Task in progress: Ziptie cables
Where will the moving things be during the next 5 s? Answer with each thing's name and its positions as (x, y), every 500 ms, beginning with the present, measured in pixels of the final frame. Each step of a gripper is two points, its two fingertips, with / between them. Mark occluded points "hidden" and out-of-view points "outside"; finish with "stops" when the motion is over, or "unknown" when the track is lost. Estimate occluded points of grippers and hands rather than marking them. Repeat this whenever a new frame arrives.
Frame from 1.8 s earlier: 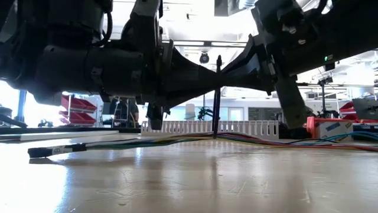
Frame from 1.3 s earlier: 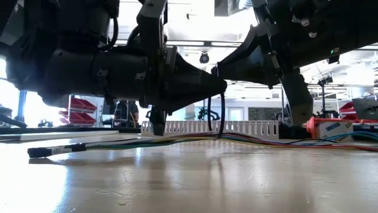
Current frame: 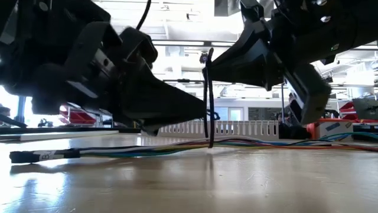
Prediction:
black zip tie: (209, 101) (209, 104) (214, 107) (222, 111) (216, 104) (205, 99) (198, 105) (198, 107) (204, 109) (213, 110) (221, 111)
multicolored cable bundle: (198, 146) (198, 146) (197, 146) (194, 149) (190, 146) (189, 145) (189, 149) (189, 149) (190, 152) (197, 153) (204, 154)
robot's left gripper: (204, 112)/(203, 108) (197, 90)/(195, 90) (211, 98)/(209, 99) (211, 102)/(211, 102) (235, 85)/(235, 85) (215, 70)/(215, 70) (208, 85)/(208, 85) (209, 83)/(209, 84) (206, 72)/(209, 79) (222, 85)/(227, 85) (226, 84)/(226, 84)
robot's right gripper: (203, 75)/(203, 75) (196, 80)/(196, 80) (196, 80)/(196, 80) (204, 98)/(201, 92) (255, 87)/(246, 83) (242, 59)/(238, 65) (209, 88)/(207, 92) (204, 99)/(205, 99) (212, 104)/(212, 104) (225, 106)/(225, 106) (233, 107)/(233, 107)

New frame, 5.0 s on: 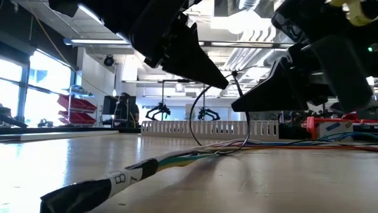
black zip tie: (221, 111) (220, 109) (215, 97) (210, 94) (209, 96) (212, 100) (216, 106) (221, 111) (220, 111) (219, 112) (217, 114)
multicolored cable bundle: (204, 154) (199, 153) (198, 143) (195, 142) (195, 143) (194, 146) (193, 149) (192, 152) (192, 153) (193, 151) (194, 149)
robot's left gripper: (226, 84)/(226, 84) (227, 85)/(227, 85) (225, 70)/(225, 70) (217, 70)/(217, 70) (216, 71)/(216, 71) (217, 71)/(217, 72) (242, 79)/(246, 79) (252, 79)/(253, 73) (254, 74)/(254, 74) (254, 93)/(254, 93) (252, 90)/(252, 90)
robot's right gripper: (233, 107)/(233, 107) (260, 83)/(257, 81) (254, 51)/(252, 60) (236, 49)/(235, 61) (225, 55)/(225, 60) (234, 69)/(234, 69) (245, 83)/(245, 83) (247, 64)/(247, 64) (247, 64)/(247, 64) (250, 74)/(250, 74) (256, 80)/(254, 77)

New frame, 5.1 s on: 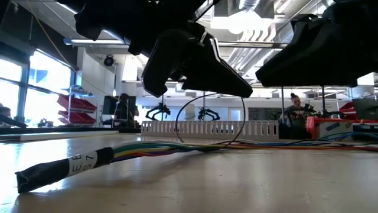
black zip tie: (217, 115) (217, 115) (217, 115) (204, 124) (204, 125) (209, 123) (209, 123) (213, 124) (225, 126) (244, 127) (254, 125)
multicolored cable bundle: (194, 149) (194, 148) (194, 148) (199, 145) (200, 144) (200, 144) (199, 144) (198, 144) (199, 143) (202, 141) (201, 140)
robot's left gripper: (251, 90)/(251, 91) (248, 91)/(248, 91) (246, 91)/(246, 91) (219, 113)/(219, 113) (219, 117)/(219, 117) (220, 115)/(220, 115) (221, 114)/(221, 114) (222, 114)/(222, 114) (216, 120)/(216, 120) (203, 137)/(203, 137) (206, 135)/(206, 135)
robot's right gripper: (260, 81)/(256, 77) (250, 90)/(247, 88) (253, 89)/(253, 89) (324, 117)/(324, 117) (327, 80)/(325, 80) (239, 109)/(235, 106) (228, 110)/(227, 108) (227, 113)/(227, 112) (314, 146)/(314, 146) outside (328, 65)/(317, 69)

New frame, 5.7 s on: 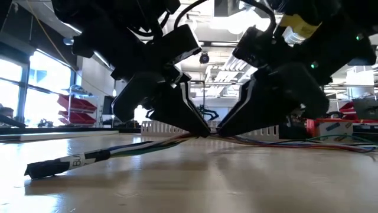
black zip tie: (269, 123) (280, 123) (282, 122) (283, 125) (283, 121) (284, 123) (284, 124) (284, 124) (278, 122) (273, 120) (268, 119)
multicolored cable bundle: (201, 140) (201, 140) (200, 140) (205, 139) (204, 137) (204, 138) (204, 138) (202, 139) (198, 142) (193, 144) (189, 146)
robot's left gripper: (209, 131)/(209, 132) (209, 132)/(209, 132) (208, 132)/(208, 133) (209, 132)/(209, 132) (210, 130)/(210, 131) (208, 132)/(208, 132) (209, 132)/(208, 132) (204, 135)/(204, 135) (202, 127)/(201, 130) (198, 90)/(194, 91) (185, 107)/(188, 111)
robot's right gripper: (218, 135)/(217, 132) (214, 130)/(214, 129) (213, 127)/(213, 125) (219, 132)/(219, 131) (235, 124)/(235, 123) (222, 130)/(222, 126) (214, 132)/(214, 130) (238, 139)/(238, 139) (242, 129)/(242, 129) (248, 109)/(243, 108) (251, 86)/(243, 85)

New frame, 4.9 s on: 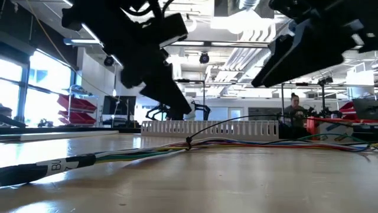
black zip tie: (268, 119) (268, 119) (268, 119) (268, 119) (268, 119) (265, 115) (256, 108) (206, 94) (183, 71) (184, 114) (223, 123)
multicolored cable bundle: (189, 146) (189, 146) (189, 146) (189, 146) (189, 146) (190, 146) (191, 146) (184, 147) (178, 147) (175, 148) (175, 149)
white slotted cable duct: (210, 130) (210, 130) (209, 130) (201, 130) (186, 130) (180, 130) stops
robot's left gripper: (189, 107)/(190, 110) (156, 134)/(160, 137) (154, 132)/(157, 133) (151, 115)/(148, 113) (113, 120)/(107, 116) (137, 141)/(143, 127) (126, 191)/(128, 190) (82, 170)/(82, 171) (59, 158)/(58, 158) (60, 137)/(50, 141) (26, 178)/outside
robot's right gripper: (260, 85)/(251, 86) (211, 107)/(212, 102) (218, 127)/(217, 126) (217, 132)/(217, 132) (217, 130)/(213, 127) (241, 77)/(230, 75) (291, 103)/(272, 105) (287, 155)/(278, 149) (302, 164)/(295, 161) (306, 162)/(306, 162) (306, 162)/(305, 162)

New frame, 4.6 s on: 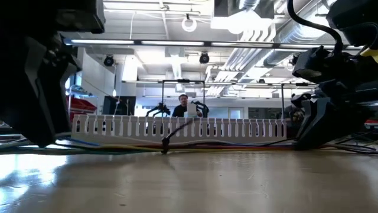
black zip tie: (185, 126) (232, 122) (263, 119) (277, 123) (279, 139) (282, 147) (289, 152) (295, 153) (296, 155) (263, 172) (228, 176)
multicolored cable bundle: (174, 148) (175, 149) (180, 151) (190, 133) (196, 121) (202, 117) (220, 108) (233, 103) (235, 106) (222, 129) (220, 129)
robot's left gripper: (67, 140)/(54, 145) outside outside outside (41, 90)/(41, 90) (67, 117)/(62, 121) (91, 134)/(82, 151) (108, 151)/(96, 166) (92, 171)/(91, 172) (87, 137)/(87, 137) (94, 103)/(94, 103)
robot's right gripper: (306, 162)/(305, 162) (306, 162)/(306, 162) (318, 157)/(317, 157) (302, 141)/(302, 141) (271, 86)/(271, 86) (277, 67)/(277, 67) (303, 42)/(303, 41) (320, 33)/(320, 33) (360, 18)/(358, 15) outside (368, 67)/(322, 79)

